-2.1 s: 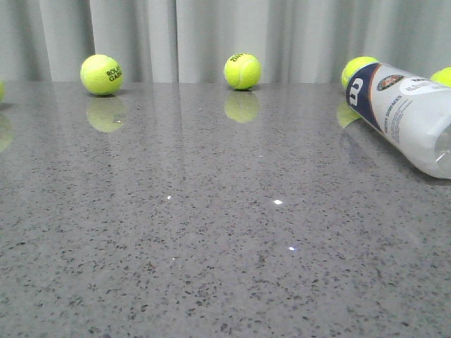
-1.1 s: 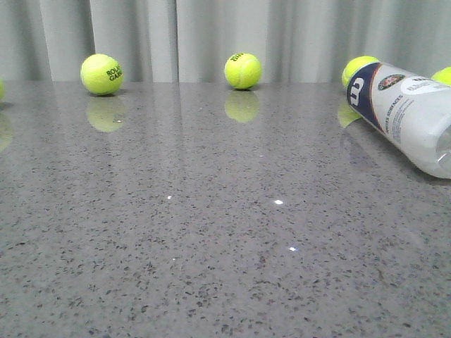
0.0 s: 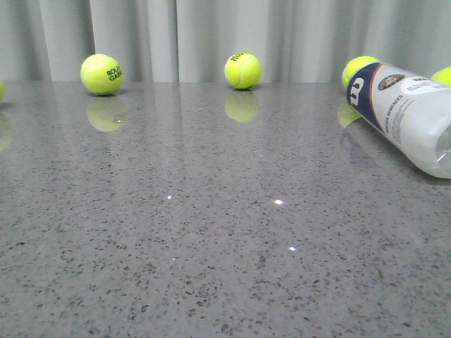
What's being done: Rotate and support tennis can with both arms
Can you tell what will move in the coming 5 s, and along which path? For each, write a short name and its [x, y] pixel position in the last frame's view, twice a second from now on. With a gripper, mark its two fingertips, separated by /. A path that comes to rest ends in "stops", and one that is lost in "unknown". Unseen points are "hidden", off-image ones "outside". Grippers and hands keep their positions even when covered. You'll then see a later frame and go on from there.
Wilson tennis ball can: [406, 115] [406, 115] [398, 101] [368, 85] [321, 96] [275, 108] [247, 116] [248, 124] [253, 150] [258, 188] [259, 205]
robot's right gripper: outside outside [423, 135]/outside [344, 86]/[367, 85] [289, 146]/[288, 123] [286, 159]/[284, 130] [289, 135]/[286, 107] [312, 73]/[312, 73] [353, 74]/[353, 74] outside outside

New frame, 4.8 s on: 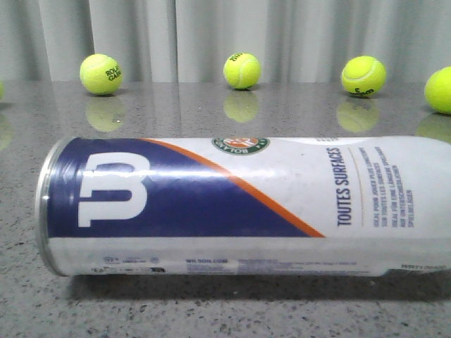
Wilson tennis ball can: [259, 206] [259, 204] [255, 172] [250, 140] [251, 122] [244, 60] [178, 32] [117, 50] [111, 54] [117, 52] [125, 52]
robot's left gripper: outside outside outside [92, 95]/[114, 45] [210, 128]/[220, 99] [222, 41]/[224, 34] outside outside outside outside outside

